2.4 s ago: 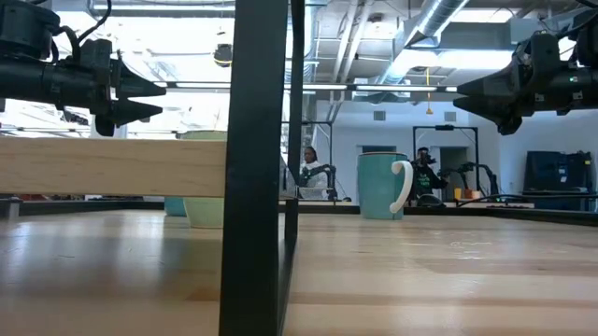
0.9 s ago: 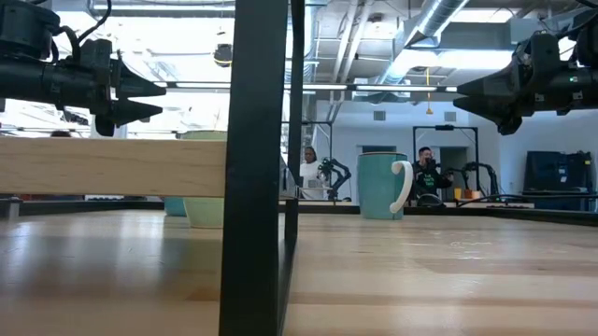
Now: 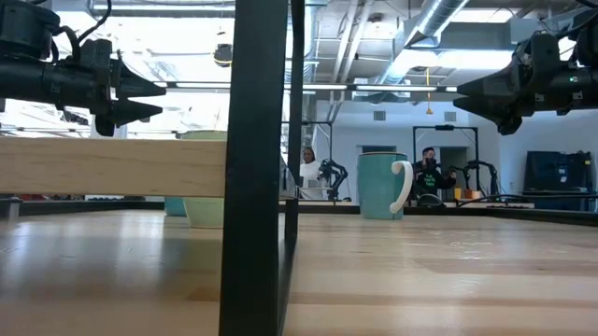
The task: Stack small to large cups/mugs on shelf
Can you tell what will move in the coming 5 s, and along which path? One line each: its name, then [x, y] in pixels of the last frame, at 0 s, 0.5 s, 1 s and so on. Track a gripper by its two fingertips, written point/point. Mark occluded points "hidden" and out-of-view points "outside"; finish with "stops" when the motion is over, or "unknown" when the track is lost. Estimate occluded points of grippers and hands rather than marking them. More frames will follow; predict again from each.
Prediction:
robot's left gripper: [165, 111]/[169, 95] [165, 111]/[169, 95] [165, 111]/[169, 95] [163, 113]/[169, 97] [157, 119]/[166, 105] [158, 119]/[167, 105] [157, 117]/[167, 105] [158, 122]/[167, 111] [164, 132]/[176, 124] [176, 144]/[190, 140] [175, 162]/[190, 160]

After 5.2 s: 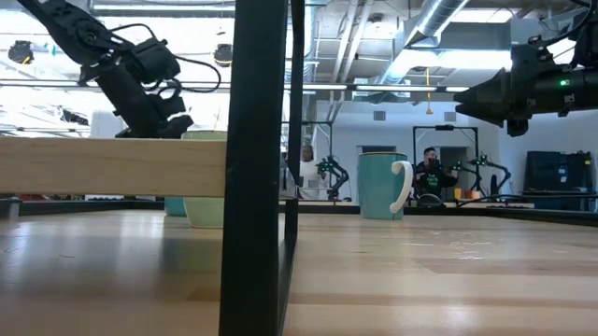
wide teal mug: [193, 189] [193, 189] [192, 189] [173, 189] [151, 163] [132, 127] [84, 105] [25, 88] [3, 96] hidden hidden
robot's left gripper: [174, 170]/[189, 169] [184, 182]/[194, 182] [190, 185]/[191, 185] [178, 188]/[178, 188] [163, 168]/[164, 168] [167, 149]/[167, 148] [148, 102]/[147, 101] [71, 114]/[70, 112] [22, 113]/[20, 112] outside outside

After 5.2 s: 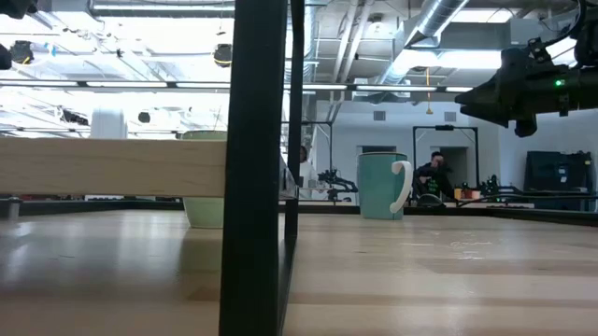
robot's left gripper: outside outside outside outside outside outside outside outside outside outside [14, 70]/outside

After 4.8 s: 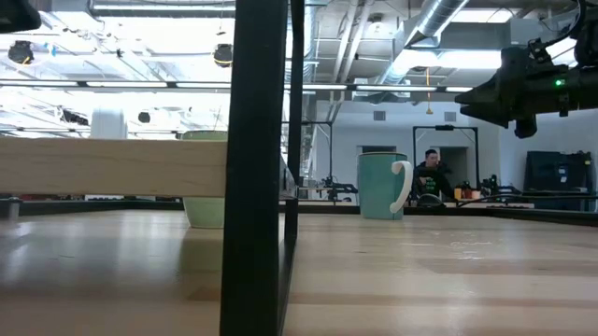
robot's left gripper: outside [110, 50]/[104, 46] [147, 71]/[157, 69] [197, 64]/[209, 54] [206, 112]/[220, 108] [200, 132]/[215, 124] [199, 129]/[214, 120] [196, 151]/[212, 145] [195, 154]/[210, 148] [197, 154]/[211, 147] [199, 155]/[215, 148]

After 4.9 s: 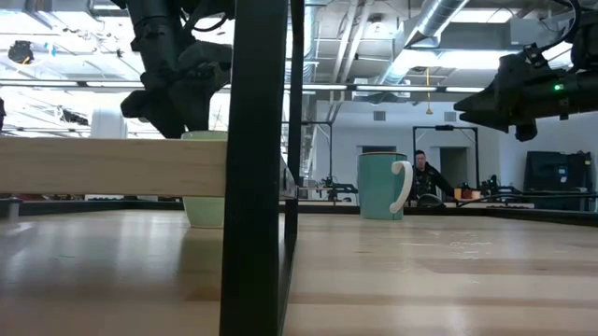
green and white mug: [218, 178] [203, 176] [196, 156] [187, 111] [116, 70] [50, 40] [43, 33] [24, 46] [6, 59] [5, 68] [9, 69]
robot's left gripper: [199, 153]/[215, 146] [187, 188]/[200, 185] [195, 185]/[196, 185] [198, 128]/[198, 128] [136, 106]/[136, 105] [110, 80]/[109, 79] [111, 69]/[110, 68] [89, 94]/[88, 93] [55, 117]/[54, 116] [62, 118]/[57, 115] [69, 118]/[66, 116]

